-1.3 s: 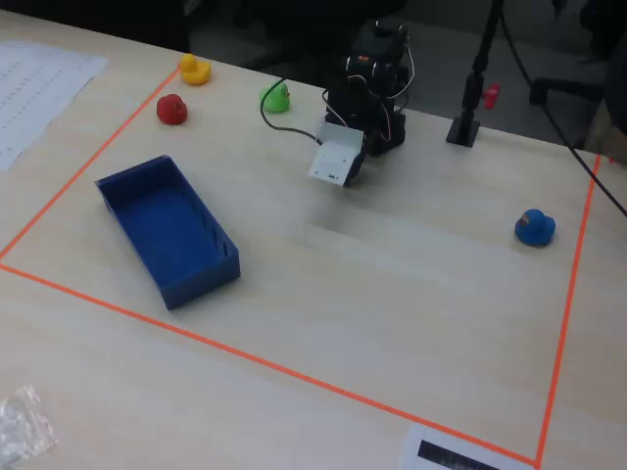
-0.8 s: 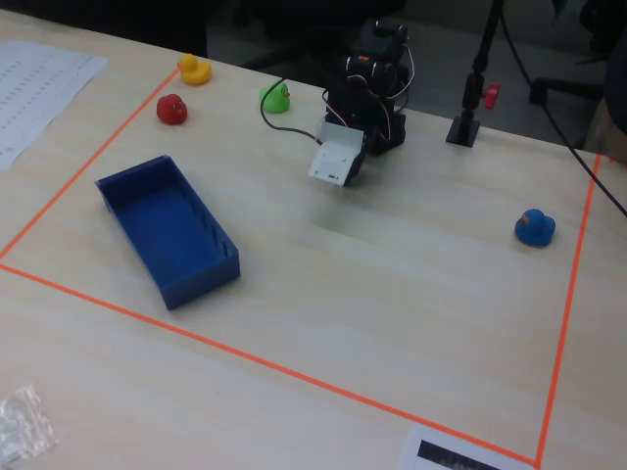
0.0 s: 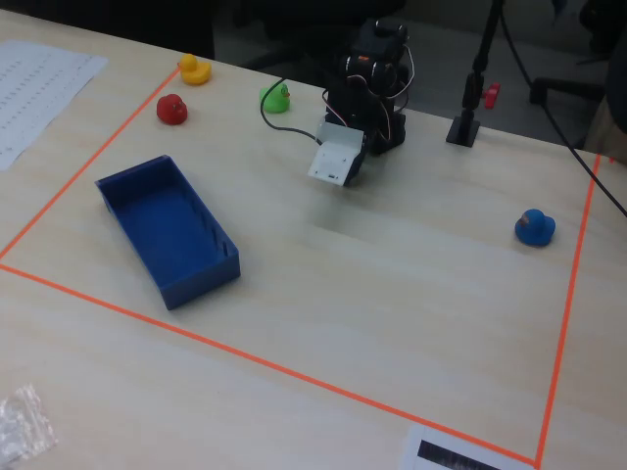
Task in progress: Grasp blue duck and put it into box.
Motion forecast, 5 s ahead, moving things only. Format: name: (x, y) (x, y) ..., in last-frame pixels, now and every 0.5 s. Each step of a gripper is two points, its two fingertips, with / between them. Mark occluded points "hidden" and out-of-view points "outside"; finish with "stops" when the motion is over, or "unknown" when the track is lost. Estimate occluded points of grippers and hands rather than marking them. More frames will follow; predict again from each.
blue rubber duck: (535, 228) (535, 228) (535, 228) (535, 228) (535, 228) (535, 228) (533, 228) (530, 229) (524, 224) (482, 216) (298, 199)
black robot gripper: (346, 185)/(350, 185) (346, 180)/(351, 180) (347, 174)/(352, 175) (408, 162)/(420, 163) (490, 159)/(516, 160) (498, 201)/(543, 205) (504, 217)/(546, 221) (506, 232)/(544, 235) (505, 226)/(536, 230) (470, 215)/(496, 221) (294, 198)/(310, 210)

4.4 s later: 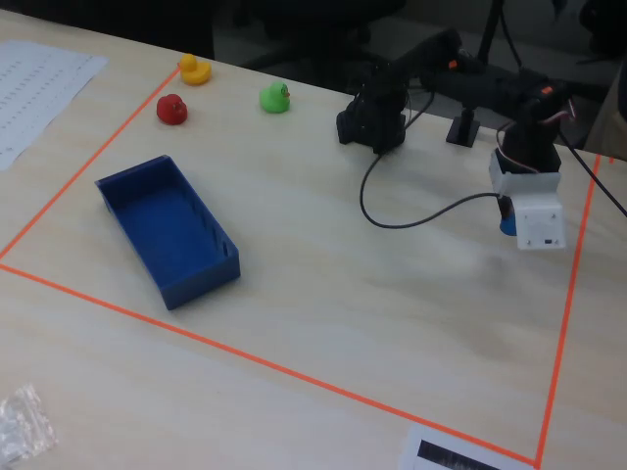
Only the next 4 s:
blue rubber duck: (519, 219) (335, 202) (150, 186) (129, 194) (148, 209) (162, 235) (176, 264) stops
black robot gripper: (506, 218)/(533, 223) (329, 201)/(347, 213) (153, 184)/(162, 202) (133, 194)/(139, 215) (153, 211)/(157, 233) (216, 195)/(222, 209) (290, 170)/(299, 174) (330, 177)/(337, 178) (350, 185)/(354, 186)

